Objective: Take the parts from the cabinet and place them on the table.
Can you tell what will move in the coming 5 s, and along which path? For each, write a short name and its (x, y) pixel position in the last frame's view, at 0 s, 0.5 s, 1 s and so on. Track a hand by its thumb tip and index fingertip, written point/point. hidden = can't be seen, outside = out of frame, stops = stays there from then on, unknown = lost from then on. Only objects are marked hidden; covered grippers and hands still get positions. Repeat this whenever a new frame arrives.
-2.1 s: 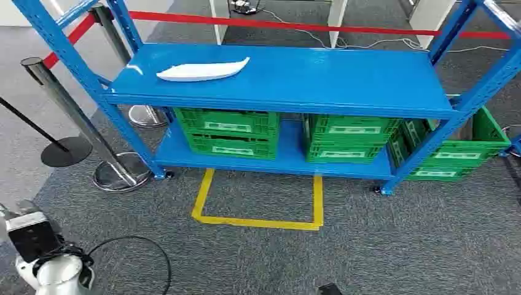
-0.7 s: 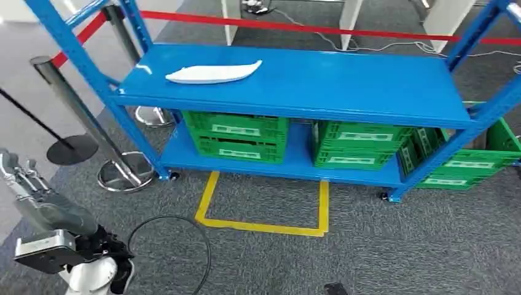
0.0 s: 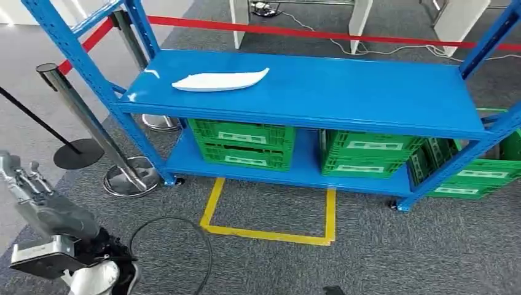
white curved plastic cover: (221, 81) (215, 87) (209, 94) (204, 100) (180, 109) (171, 115) (173, 117) (165, 122) (157, 126) (152, 133) (152, 136)
left robot hand: (34, 165)/(10, 155) (36, 165)/(11, 156) (37, 166)/(11, 156) (38, 167)/(12, 157) (43, 169)/(17, 157) (46, 167)/(19, 156) (45, 166)/(19, 155) (49, 165)/(23, 154) (54, 165)/(27, 153) stops

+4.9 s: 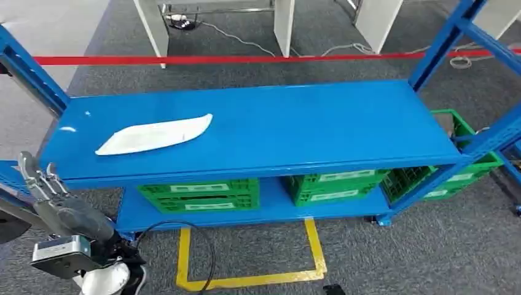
white curved plastic cover: (155, 134) (142, 143) (146, 147) (140, 152) (134, 157) (128, 162) (135, 167) (139, 169) (142, 166) (144, 161) (145, 160)
left robot hand: (51, 165)/(26, 153) (62, 161)/(39, 151) (72, 151)/(52, 139) (114, 154)/(91, 133) (156, 158)/(129, 127) (199, 161)/(168, 121) (174, 174)/(148, 136) (167, 177)/(143, 141) (167, 174)/(139, 140) (168, 170)/(134, 137) (170, 170)/(132, 139)

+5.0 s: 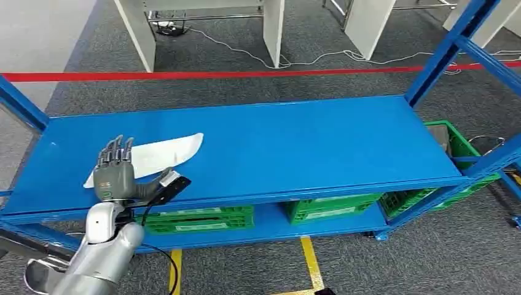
white curved plastic cover: (145, 160) (134, 161) (139, 159) (127, 158) (121, 158) (124, 160) (83, 126) (69, 129) (137, 119) (182, 120) (226, 122)
left robot hand: (170, 170)/(132, 139) (165, 181)/(137, 141) (156, 181)/(135, 146) (140, 180)/(125, 158) (130, 179)/(121, 166) (129, 177)/(127, 169) (96, 161)/(82, 152) (125, 172)/(86, 171) (190, 170)/(160, 163) (221, 171)/(192, 162) (252, 173)/(223, 162)

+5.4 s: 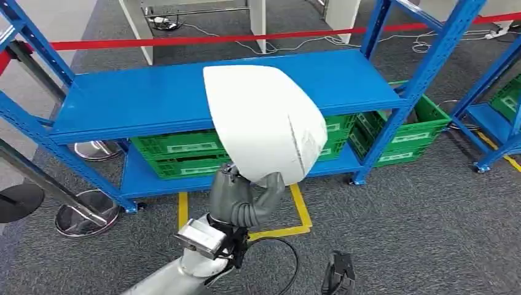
white curved plastic cover: (262, 123) (247, 126) (230, 129) (161, 141) (127, 148) (122, 152) (124, 152) (117, 155) stops
left robot hand: (276, 174)/(248, 161) (263, 174)/(236, 163) (248, 175)/(221, 166) (193, 181)/(167, 175) (163, 184)/(138, 181) (157, 187)/(133, 183) (158, 187)/(133, 183) (152, 187)/(128, 186) stops

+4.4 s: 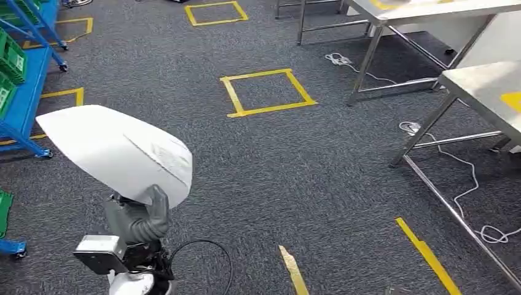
white curved plastic cover: (121, 156) (119, 156) (119, 162) (123, 172) (126, 170) (125, 158) (113, 155) (102, 152) (91, 148) stops
left robot hand: (154, 188)/(130, 187) (152, 188)/(129, 187) (150, 192)/(127, 190) (150, 200)/(128, 196) (153, 199)/(130, 194) (154, 190)/(130, 185) (147, 187)/(123, 183) (141, 185)/(115, 181) (134, 183)/(107, 179) stops

